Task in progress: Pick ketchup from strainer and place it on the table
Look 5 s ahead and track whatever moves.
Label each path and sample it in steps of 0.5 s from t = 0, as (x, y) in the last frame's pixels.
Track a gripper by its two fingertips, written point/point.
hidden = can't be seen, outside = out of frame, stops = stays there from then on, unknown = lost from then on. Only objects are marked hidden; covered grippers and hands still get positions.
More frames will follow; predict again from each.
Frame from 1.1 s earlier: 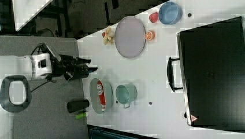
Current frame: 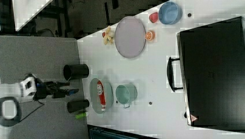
red ketchup bottle: (101, 94) (101, 94) (101, 94) (101, 94) (101, 94) (99, 95) (89, 98) (83, 96) (80, 89) (95, 73) (119, 71)
black robot gripper: (79, 90)/(70, 84) (80, 95)/(71, 92) (86, 99)/(78, 99) (98, 97)/(92, 99) (101, 95)/(96, 96) (102, 94)/(98, 94) (93, 98)/(89, 98) (87, 95)/(83, 95) (84, 86)/(80, 87) (100, 71)/(96, 71) (125, 71)/(120, 71)

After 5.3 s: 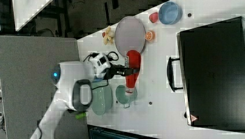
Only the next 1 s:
red ketchup bottle: (132, 71) (139, 76) (145, 83)
black robot gripper: (139, 71)/(133, 71) (145, 76)/(140, 76) (151, 84)/(146, 83)

